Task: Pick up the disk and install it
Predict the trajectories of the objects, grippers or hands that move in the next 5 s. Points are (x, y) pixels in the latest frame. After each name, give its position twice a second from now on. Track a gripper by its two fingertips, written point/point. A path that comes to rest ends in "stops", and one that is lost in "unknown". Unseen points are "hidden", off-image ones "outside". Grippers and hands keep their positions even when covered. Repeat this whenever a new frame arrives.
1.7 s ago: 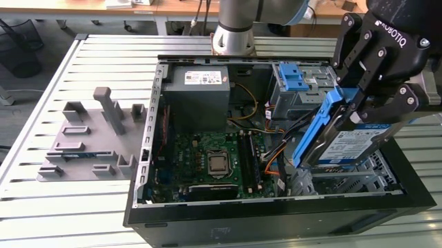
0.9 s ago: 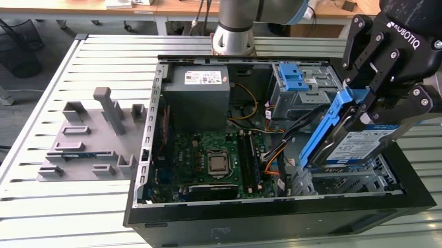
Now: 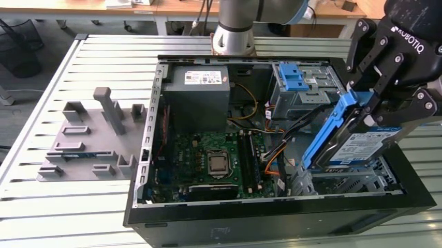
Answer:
hard disk in blue caddy: (361, 135) (362, 136) (363, 136) (363, 137) (364, 138) (363, 139) (361, 141) (360, 142) (360, 143) stops
gripper: (347, 111)/(355, 128) (348, 112)/(357, 129) (349, 113)/(358, 130) (350, 113)/(359, 130) (352, 114)/(361, 131) (351, 116)/(359, 133) (349, 118)/(358, 135) (348, 120)/(356, 136) stops

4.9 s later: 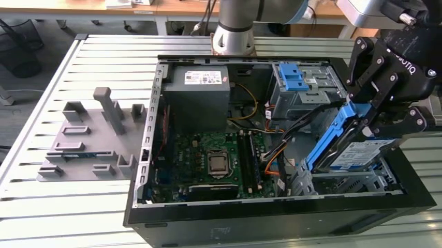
hard disk in blue caddy: (360, 143) (350, 153) (341, 163) (331, 173) stops
gripper: (347, 121)/(355, 138) (346, 119)/(356, 140) (346, 119)/(356, 140) (344, 124)/(353, 143) (343, 134)/(347, 141) (343, 140)/(343, 140) stops

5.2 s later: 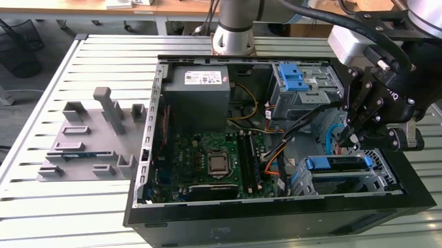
gripper: (345, 143)/(345, 143) (355, 143)/(355, 143) (363, 142)/(363, 143) (372, 142)/(372, 142) (376, 140)/(376, 140) (376, 138)/(377, 138) (376, 138)/(377, 138) (374, 138)/(377, 142) (371, 139)/(374, 145) (367, 138)/(372, 146) (366, 140)/(371, 148)

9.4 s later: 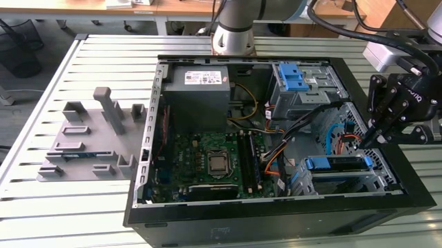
red and black power cable: (352, 142) (350, 142) (349, 142) (347, 142) (346, 143) (345, 144) stops
gripper: (370, 142)/(372, 145) (367, 140)/(369, 143) (365, 141)/(366, 144) (363, 144)/(365, 147) (361, 145)/(362, 149) (360, 146)/(361, 149) (358, 147)/(360, 151) (358, 150)/(359, 153) stops

